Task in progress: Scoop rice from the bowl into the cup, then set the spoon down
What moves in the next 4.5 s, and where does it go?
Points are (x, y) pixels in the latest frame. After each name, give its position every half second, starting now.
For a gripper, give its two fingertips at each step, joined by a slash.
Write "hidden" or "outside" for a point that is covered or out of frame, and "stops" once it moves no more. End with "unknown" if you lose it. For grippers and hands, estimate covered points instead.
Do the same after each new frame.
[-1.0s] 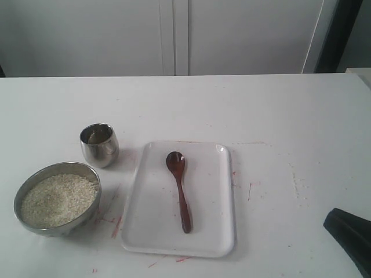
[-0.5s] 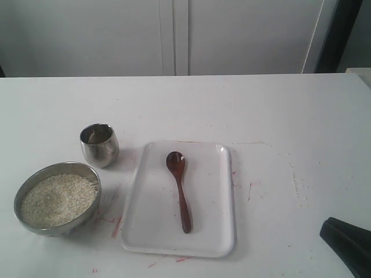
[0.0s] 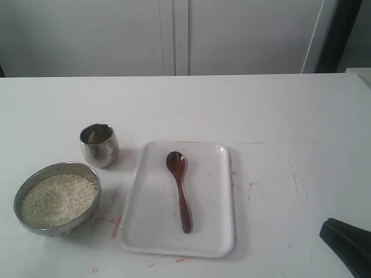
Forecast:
robot's right gripper: (326, 230)/(326, 230) outside outside outside outside outside outside stops

